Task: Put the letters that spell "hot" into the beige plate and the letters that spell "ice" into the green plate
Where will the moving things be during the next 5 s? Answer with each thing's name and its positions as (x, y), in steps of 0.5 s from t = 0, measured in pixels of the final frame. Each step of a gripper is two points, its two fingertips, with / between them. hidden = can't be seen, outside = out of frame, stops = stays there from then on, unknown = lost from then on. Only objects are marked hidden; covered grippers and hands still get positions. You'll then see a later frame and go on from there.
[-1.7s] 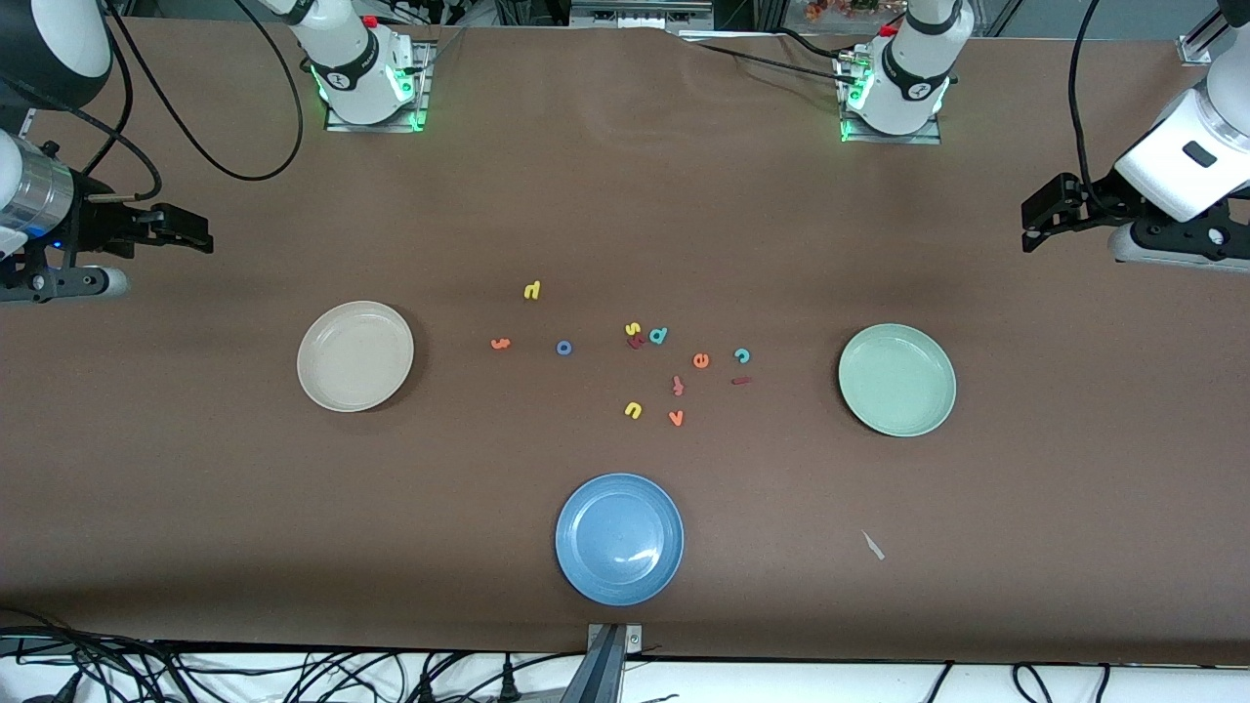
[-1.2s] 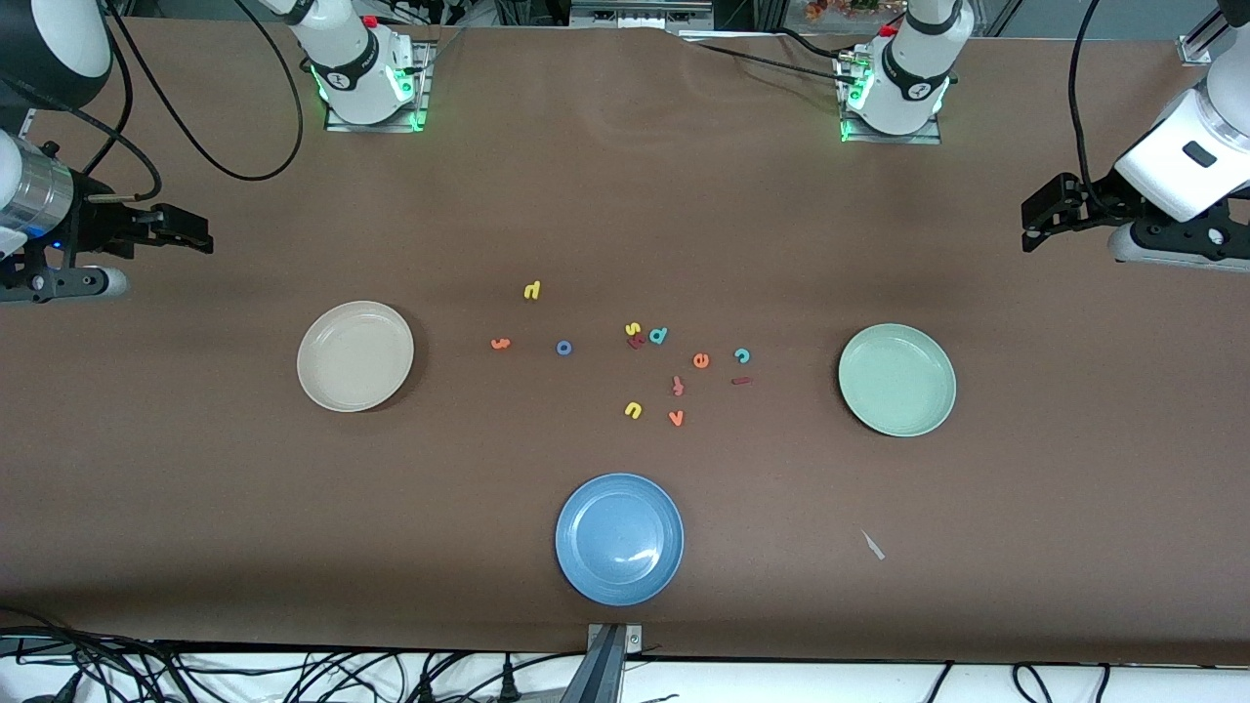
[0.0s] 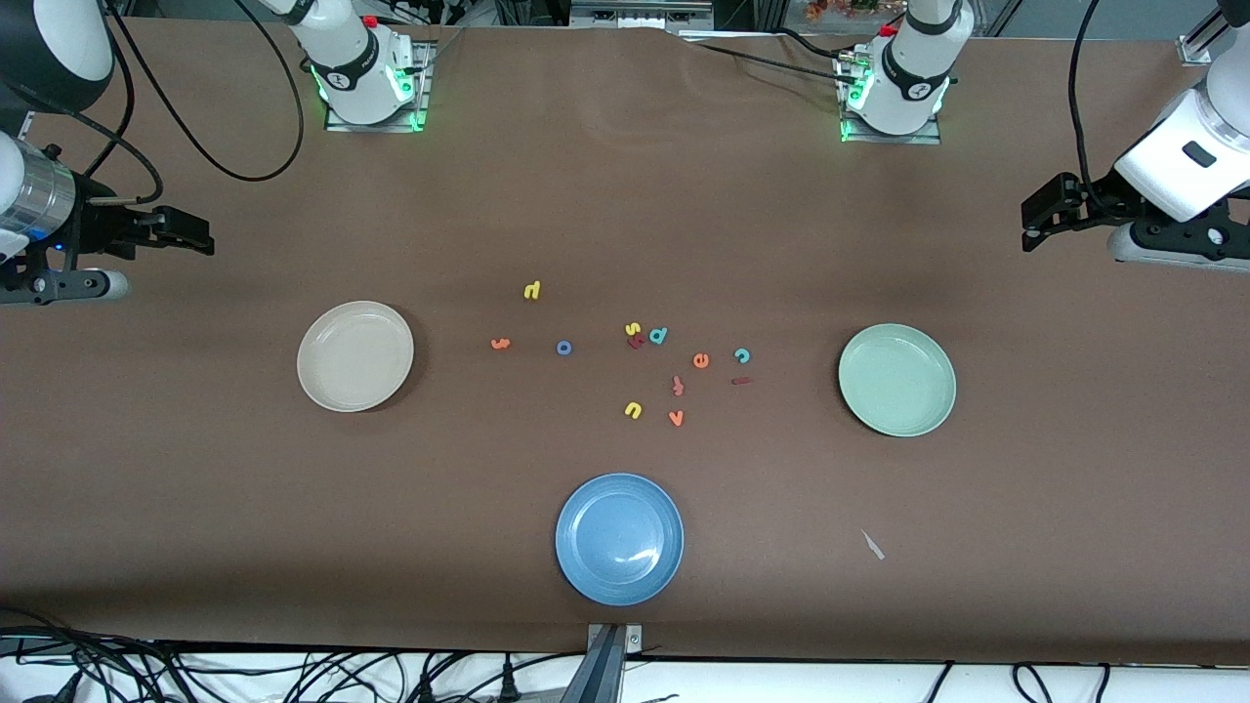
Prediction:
robot's left gripper: (1028, 243)/(1112, 252) (1028, 243)/(1112, 252) (1027, 241)/(1112, 251) (1027, 241)/(1112, 251) (1027, 241)/(1112, 251) (1027, 241)/(1112, 251) (1027, 241)/(1112, 251) (1027, 241)/(1112, 251) (1023, 238)/(1107, 248) (932, 254)/(1007, 273) (820, 293)/(881, 318)

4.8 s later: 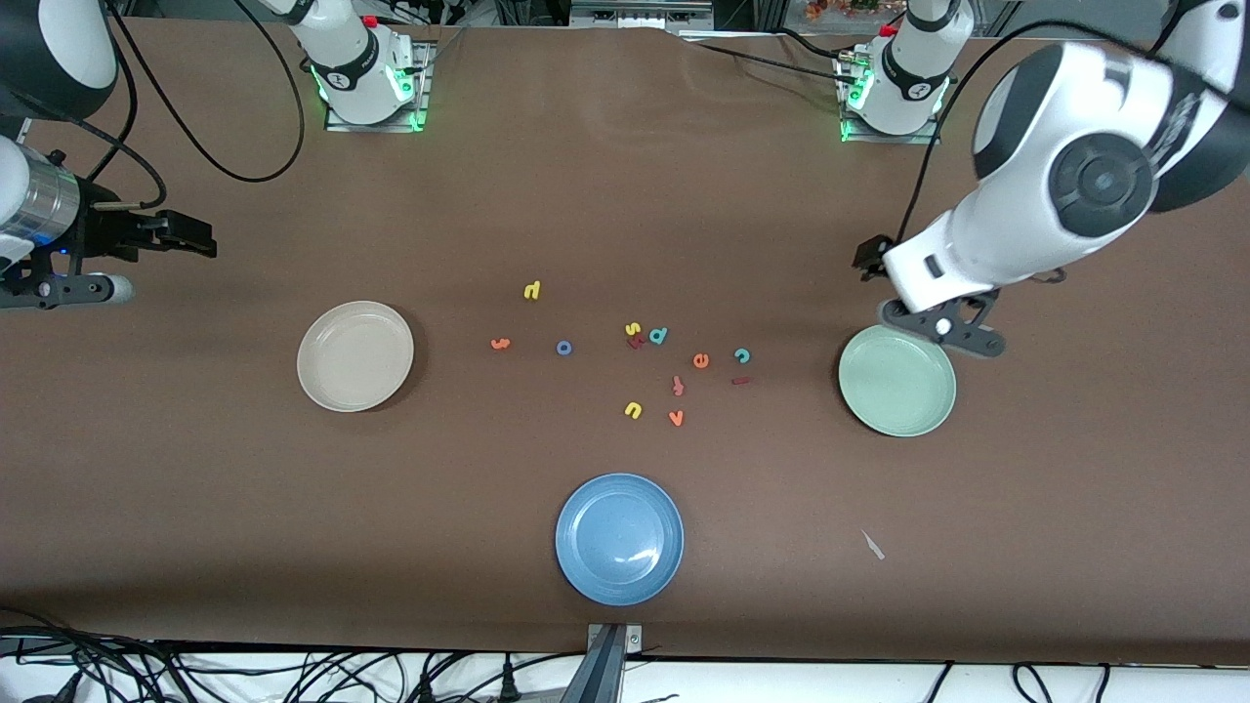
robot's left gripper: (868, 273)/(934, 296) (761, 308)/(815, 336) (741, 316)/(790, 343) (718, 332)/(764, 359) (716, 336)/(759, 361) (723, 345)/(750, 361) (732, 352)/(745, 360) (745, 353)/(757, 360) (827, 371)/(840, 380) (861, 373)/(872, 381) (861, 370)/(880, 383)
robot's right gripper: (141, 255)/(213, 251) (175, 272)/(244, 269) (229, 285)/(295, 286) (331, 290)/(393, 296) (431, 303)/(486, 311) (495, 304)/(545, 312) (509, 306)/(556, 314) (510, 294)/(554, 301) (509, 292)/(551, 299) (513, 292)/(548, 298) (525, 292)/(549, 295)

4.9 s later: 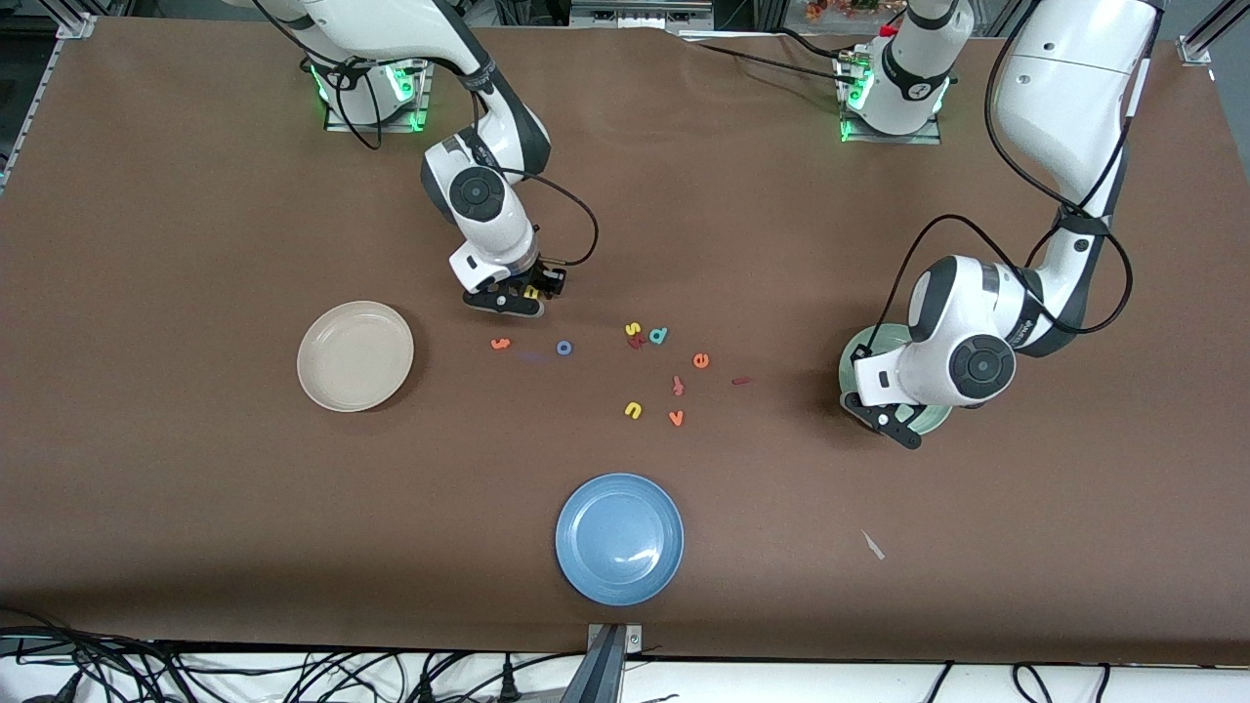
yellow letter h: (531, 291) (531, 291) (500, 300) (468, 308) hidden hidden hidden hidden (357, 344) stops
robot's left gripper: (864, 372)/(877, 381) (840, 363)/(882, 393) (772, 349)/(811, 387) (737, 354)/(762, 399) (729, 351)/(749, 397) (738, 363)/(748, 391) (741, 374)/(744, 381) (742, 377)/(743, 381) (806, 377)/(807, 381) (895, 381)/(896, 385) (897, 370)/(910, 398)
robot's right gripper: (522, 292)/(548, 296) (532, 293)/(545, 294) (532, 291)/(545, 293) (464, 305)/(478, 304) (339, 329)/(353, 326) (327, 340)/(344, 337) (350, 350)/(401, 351) (426, 332)/(465, 361) (477, 338)/(506, 374) (476, 333)/(503, 369) (488, 326)/(513, 362)

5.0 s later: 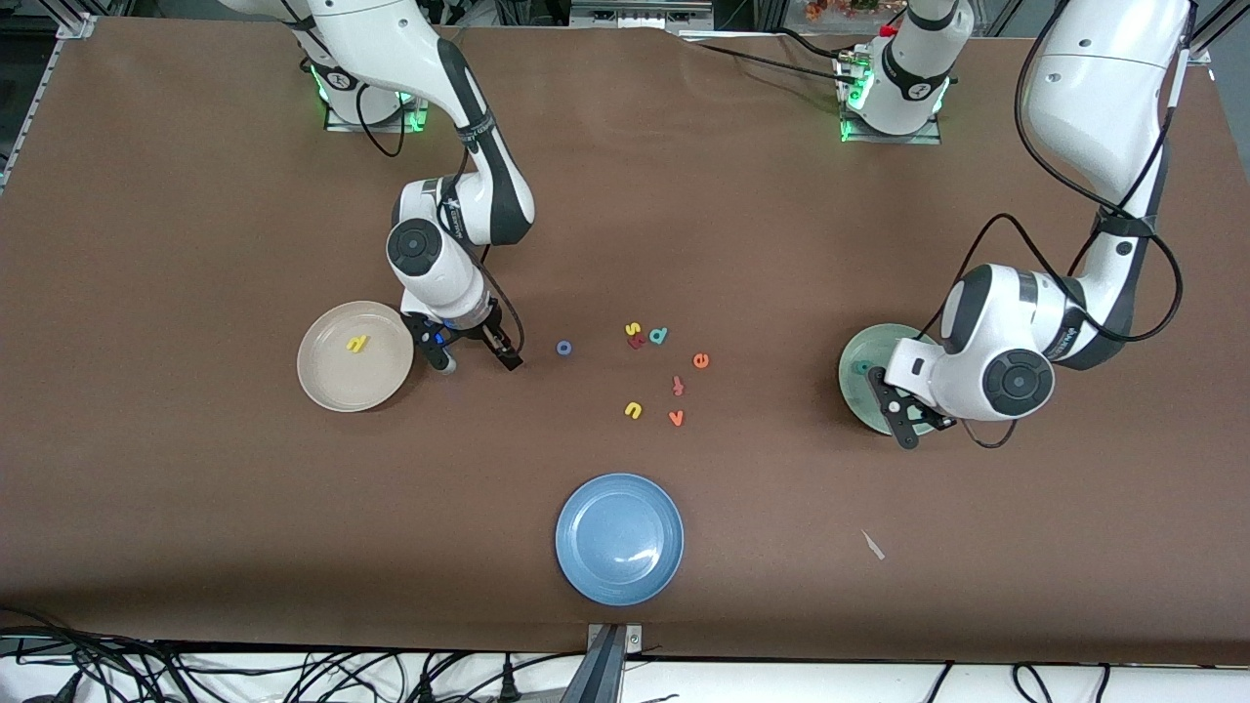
robot's left gripper: (899, 371)/(911, 397) (816, 346)/(850, 389) (729, 322)/(777, 345) (686, 339)/(732, 350) (689, 354)/(716, 360) (681, 350)/(707, 357) (690, 355)/(703, 359) (725, 362)/(739, 364) (834, 368)/(848, 372) (864, 366)/(893, 375) (858, 345)/(918, 367)
robot's right gripper: (487, 327)/(513, 362) (489, 324)/(514, 358) (497, 333)/(511, 353) (500, 337)/(510, 350) (502, 339)/(508, 348) (503, 340)/(509, 347) (463, 337)/(471, 342) (367, 334)/(377, 337) (332, 330)/(342, 332) (331, 328)/(375, 335) (447, 317)/(495, 331)

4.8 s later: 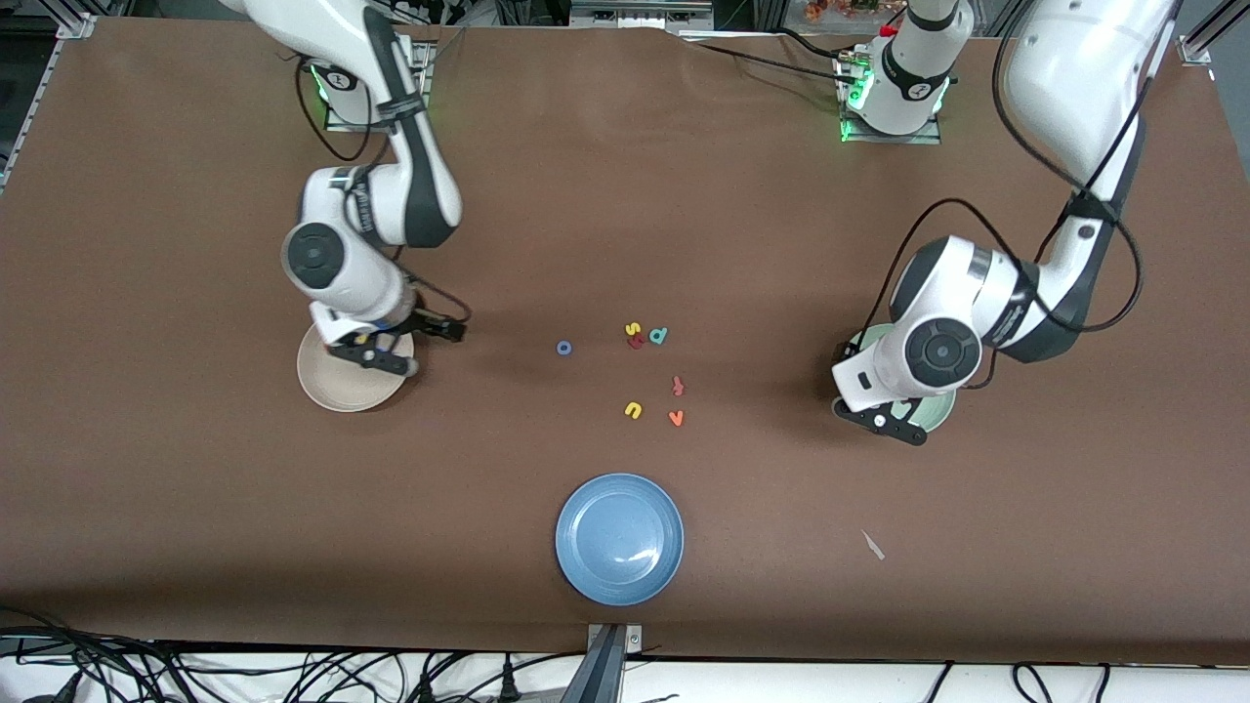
robot's left gripper: (852, 360)/(905, 379) (871, 337)/(940, 359) (964, 276)/(1049, 289) (1052, 240)/(1136, 244) (1065, 238)/(1147, 244) stops
robot's right gripper: (406, 323)/(455, 337) (495, 318)/(543, 330) (521, 327)/(567, 339) (535, 340)/(582, 350) (547, 338)/(580, 346) (557, 340)/(573, 343) (559, 340)/(568, 342) (557, 337)/(573, 341) (538, 342)/(573, 350) stops

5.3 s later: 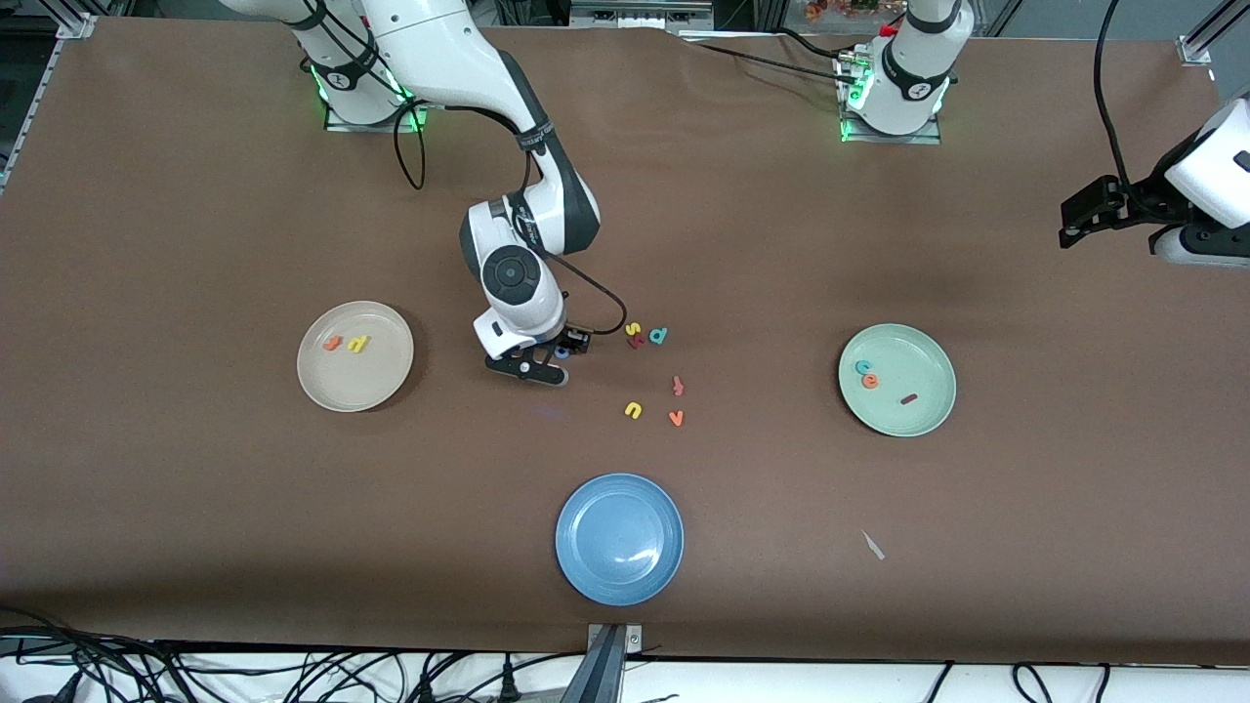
robot's right gripper: (538, 341)/(572, 349) (543, 340)/(575, 347) (548, 341)/(574, 347) (552, 343)/(570, 347) (554, 344)/(568, 347) (554, 344)/(568, 347) (555, 344)/(568, 347) stops

